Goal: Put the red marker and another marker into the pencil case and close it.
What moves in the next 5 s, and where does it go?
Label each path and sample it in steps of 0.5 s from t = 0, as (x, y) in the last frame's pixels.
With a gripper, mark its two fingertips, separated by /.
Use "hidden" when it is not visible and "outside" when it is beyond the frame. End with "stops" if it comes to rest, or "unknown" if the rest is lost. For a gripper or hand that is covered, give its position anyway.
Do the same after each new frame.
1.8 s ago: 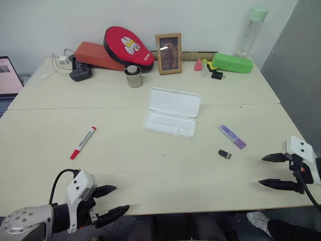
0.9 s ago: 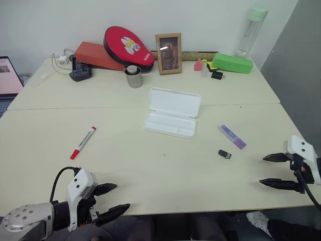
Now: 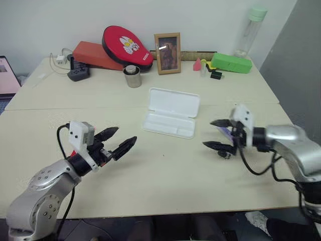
white plastic pencil case: (172, 113) (172, 113) (172, 113) (172, 113) (172, 113) (171, 113) (168, 115) (161, 127) (156, 134) stops
left gripper: (119, 128)/(137, 137) (126, 127)/(143, 137) (127, 128)/(145, 138) (129, 128)/(146, 139) (129, 128)/(146, 138) (129, 128)/(147, 138) (126, 132)/(143, 145) (120, 139)/(136, 156) (119, 139)/(134, 157) (110, 136)/(127, 151) (85, 136)/(104, 142)
right gripper: (210, 123)/(203, 143) (184, 131)/(180, 147) (177, 133)/(175, 143) (179, 129)/(177, 141) (181, 124)/(177, 142) (181, 130)/(179, 138) (181, 135)/(180, 139) (178, 146)/(178, 150) (175, 148)/(177, 158) (170, 136)/(173, 156) (164, 125)/(166, 152)

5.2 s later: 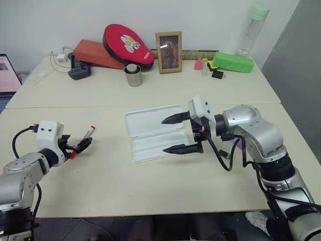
red and white marker: (83, 143) (81, 143) (82, 144) (104, 153) (139, 147) (160, 137) (160, 137) stops
left gripper: (73, 137)/(92, 138) (79, 140)/(95, 142) (84, 142)/(88, 143) (105, 150)/(110, 152) (140, 143)/(144, 148) (161, 133)/(164, 139) (162, 132)/(164, 139) (164, 129)/(167, 143) (188, 111)/(195, 134) (193, 104)/(202, 126) (186, 105)/(196, 128)
right gripper: (161, 123)/(162, 151) (164, 121)/(163, 148) (165, 121)/(164, 148) (179, 115)/(178, 141) (198, 116)/(194, 140) (208, 117)/(202, 141) (209, 116)/(202, 139) (210, 116)/(202, 139) (230, 120)/(218, 135) (239, 132)/(227, 141) (233, 132)/(227, 137)

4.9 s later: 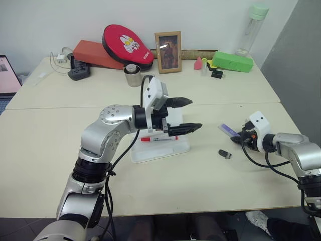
purple pencil lead case: (233, 135) (213, 125) (165, 142) (148, 150) (148, 149) (149, 150) (151, 152) (153, 153) (151, 153) (150, 153) (148, 154)
small black eraser: (225, 154) (220, 153) hidden hidden hidden hidden hidden (227, 155) (225, 154) (217, 148) (198, 134)
left gripper: (193, 102)/(202, 125) (162, 118)/(172, 140) (121, 136)/(132, 156) (104, 141)/(117, 162) (104, 139)/(118, 160) (105, 139)/(119, 160) (110, 139)/(122, 160) (145, 139)/(153, 164) (166, 135)/(172, 160) (168, 133)/(173, 157) (160, 132)/(166, 155)
right gripper: (237, 134)/(230, 139) (217, 123)/(213, 131) (169, 140)/(167, 149) (151, 146)/(152, 156) (150, 146)/(151, 154) (151, 146)/(152, 155) (148, 138)/(152, 156) (187, 130)/(185, 150) (217, 140)/(210, 155) (216, 144)/(211, 152) (195, 131)/(194, 137)

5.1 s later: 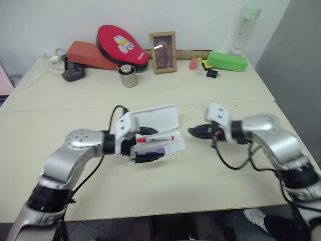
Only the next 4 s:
white plastic pencil case: (152, 135) (155, 134) (155, 134) (155, 134) (155, 134) (155, 134) (156, 135) (156, 143) (156, 148)
small black eraser: (194, 132) (183, 142) (179, 146) (179, 146) (179, 146) (179, 146) (179, 146) hidden hidden
left gripper: (158, 132)/(165, 154) (145, 134)/(153, 155) (141, 134)/(150, 155) (133, 131)/(143, 151) (114, 119)/(129, 137) (108, 112)/(126, 129) (107, 115)/(125, 131) (116, 126)/(131, 145) (123, 134)/(135, 155)
right gripper: (191, 129)/(190, 134) (180, 139)/(179, 143) (177, 138)/(177, 150) (170, 115)/(169, 135) (162, 90)/(158, 105) (156, 97)/(155, 101) (159, 106)/(159, 109) (162, 127)/(162, 130) (163, 141)/(162, 144)

